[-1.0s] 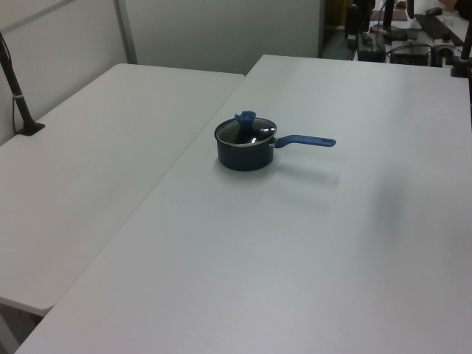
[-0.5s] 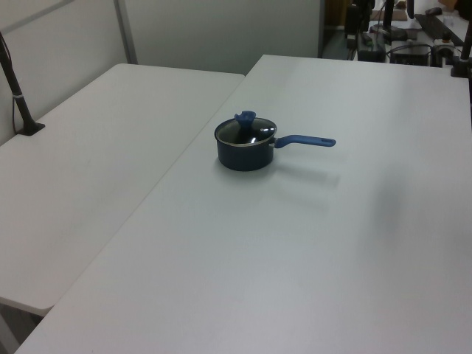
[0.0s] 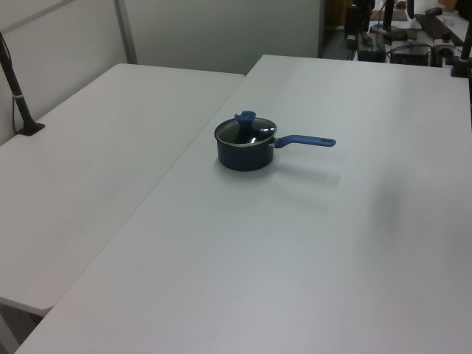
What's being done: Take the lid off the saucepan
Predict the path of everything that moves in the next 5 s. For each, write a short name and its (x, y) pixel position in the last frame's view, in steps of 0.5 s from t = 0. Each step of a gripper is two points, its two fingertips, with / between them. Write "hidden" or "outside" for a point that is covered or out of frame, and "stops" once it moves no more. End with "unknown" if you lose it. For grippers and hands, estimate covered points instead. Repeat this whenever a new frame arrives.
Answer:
glass lid with blue knob: (246, 130) (246, 130) (246, 130) (246, 130) (246, 130) (246, 130) (242, 130) (239, 128) (253, 109) (296, 89) (352, 84)
gripper: (363, 32)/(352, 48) (350, 37)/(337, 53) (293, 68)/(267, 74) (260, 103)/(232, 103) (254, 111)/(227, 114) (254, 112)/(227, 117) (253, 116)/(229, 121) (250, 117)/(231, 121) (258, 93)/(239, 98) (297, 72)/(281, 82) (356, 62)/(342, 75)

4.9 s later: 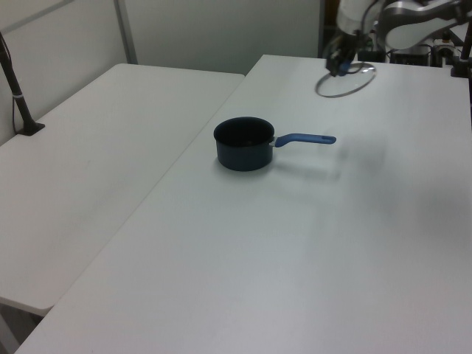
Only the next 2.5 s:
glass lid with blue knob: (345, 79) (382, 109) (381, 150) (374, 161) stops
gripper: (346, 62)/(332, 74) (385, 90)/(374, 105) (381, 131)/(375, 148) (381, 137)/(375, 157) (387, 110)/(376, 134) (380, 38)/(367, 51)

